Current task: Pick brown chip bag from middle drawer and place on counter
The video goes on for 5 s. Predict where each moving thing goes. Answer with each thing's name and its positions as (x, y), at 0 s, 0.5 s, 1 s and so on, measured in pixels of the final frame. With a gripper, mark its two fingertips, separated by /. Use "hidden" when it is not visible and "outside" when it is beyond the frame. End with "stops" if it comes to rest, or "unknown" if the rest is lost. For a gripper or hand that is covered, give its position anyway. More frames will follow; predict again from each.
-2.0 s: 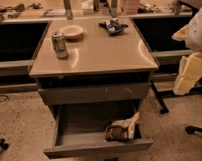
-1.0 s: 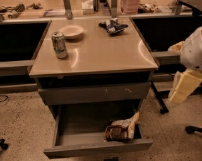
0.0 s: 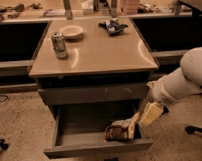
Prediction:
brown chip bag: (122, 129) (122, 129) (122, 129) (122, 129) (122, 129) (122, 129) (122, 129) (121, 129) (120, 129) (118, 130) (117, 129)
robot gripper: (147, 84)/(142, 125) (140, 96)/(136, 136) (131, 109)/(128, 146) (130, 108)/(129, 145) (126, 105)/(132, 142) (125, 104)/(133, 141) (126, 105)/(134, 141) (126, 107)/(135, 142) (124, 110)/(132, 140) (122, 112)/(129, 139) (122, 119)/(127, 136)

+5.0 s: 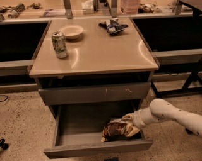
brown chip bag: (117, 129) (116, 128) (115, 129) (114, 125) (113, 121) (112, 115) (108, 108) (103, 86) (100, 73) (102, 70) (106, 61)
robot gripper: (122, 119)/(127, 136) (121, 119)/(125, 132) (121, 118)/(124, 129) (120, 114)/(124, 125) (120, 109)/(124, 121) (119, 103)/(124, 115) (117, 94)/(123, 108) (110, 66)/(119, 84) (106, 51)/(117, 70) (107, 49)/(117, 68) (109, 40)/(119, 58)

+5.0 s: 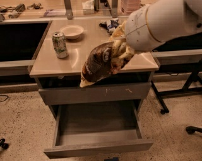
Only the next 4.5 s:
brown chip bag: (106, 61) (106, 51) (104, 48) (103, 48) (102, 47) (100, 46) (98, 45) stops
robot gripper: (109, 40)/(119, 58) (107, 32)/(117, 47) (106, 29)/(115, 43) (105, 30)/(114, 44) (105, 31)/(113, 44) (104, 32)/(112, 44) (103, 32)/(111, 44) (106, 34)/(113, 46) (105, 33)/(112, 50) (104, 32)/(112, 52)

